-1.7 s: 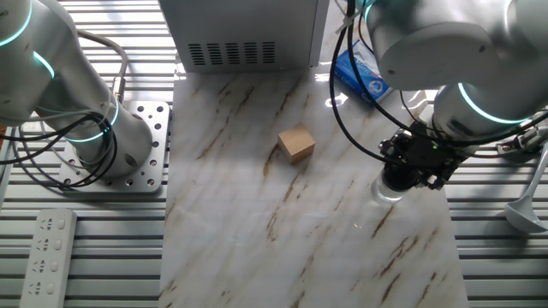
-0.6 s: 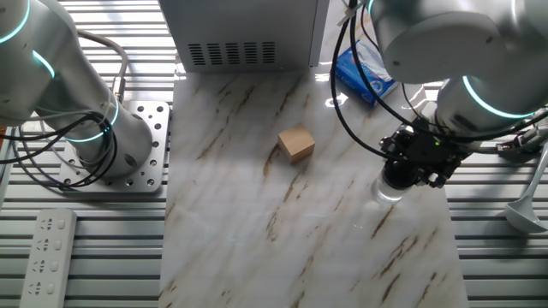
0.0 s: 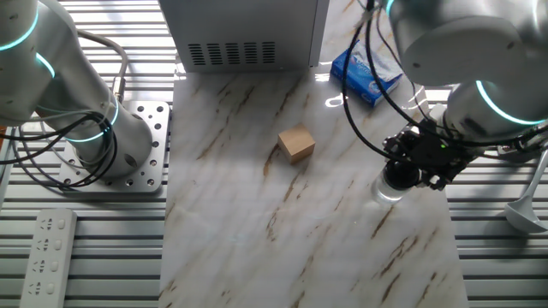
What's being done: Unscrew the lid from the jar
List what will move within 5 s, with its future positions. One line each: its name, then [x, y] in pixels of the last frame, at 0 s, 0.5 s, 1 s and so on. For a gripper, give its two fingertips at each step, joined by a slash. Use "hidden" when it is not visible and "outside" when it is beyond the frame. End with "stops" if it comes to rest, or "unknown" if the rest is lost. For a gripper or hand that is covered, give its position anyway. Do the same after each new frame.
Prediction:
gripper: [391, 160]/[417, 181] [392, 159]/[416, 181] [390, 159]/[414, 181] [392, 158]/[415, 181] [391, 159]/[414, 181] [391, 158]/[413, 181] [393, 158]/[414, 181] [392, 158]/[413, 181] [391, 154]/[417, 183] [390, 153]/[417, 183] [403, 142]/[430, 172]

